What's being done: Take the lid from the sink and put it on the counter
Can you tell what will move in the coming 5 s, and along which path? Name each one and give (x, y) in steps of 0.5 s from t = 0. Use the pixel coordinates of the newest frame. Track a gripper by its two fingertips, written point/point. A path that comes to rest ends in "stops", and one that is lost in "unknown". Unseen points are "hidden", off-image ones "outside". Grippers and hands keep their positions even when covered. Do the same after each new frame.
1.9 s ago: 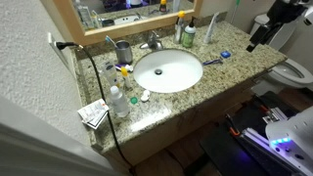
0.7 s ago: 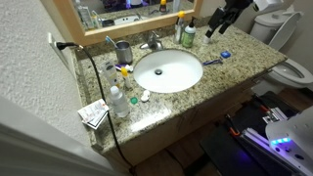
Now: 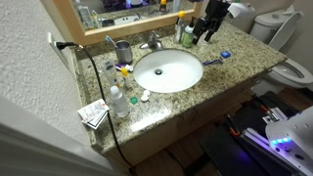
gripper: (206, 40)/(195, 43) (201, 43)/(190, 47) (192, 66)/(181, 71) (188, 68)/(178, 72) (181, 71)/(171, 75) (181, 75)/(170, 78) (179, 75)/(169, 78) (178, 77)/(167, 79) (177, 79)/(165, 82) (172, 85)/(161, 89) (170, 85)/(159, 88)

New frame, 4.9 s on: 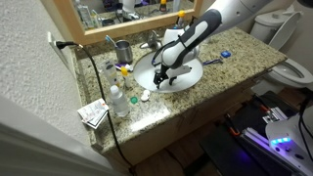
small white lid: (164, 88) (164, 88) (164, 88) (164, 88) (165, 87) (167, 86) (167, 83) (167, 79) (167, 78) stops
gripper: (170, 85)/(159, 88) (171, 84)/(159, 88) (171, 84)/(160, 88) (171, 84)/(162, 87) (173, 85)/(161, 90) (170, 85)/(164, 88) (169, 85)/(165, 87) (166, 79)/(162, 81) (176, 71)/(172, 73) (174, 73)/(170, 75) (169, 76)/(166, 79)

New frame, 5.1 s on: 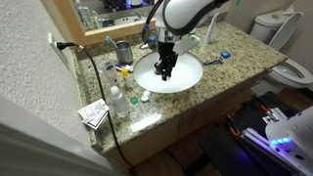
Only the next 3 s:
small white lid: (168, 78) (155, 90) (149, 91) (146, 93) (144, 96) (142, 99) (141, 101)
gripper: (169, 76)/(165, 79) (156, 88)/(153, 92) (147, 89)/(144, 93) (147, 89)/(144, 93) (145, 93)/(142, 98) (145, 95)/(142, 100) (141, 97)/(139, 102)

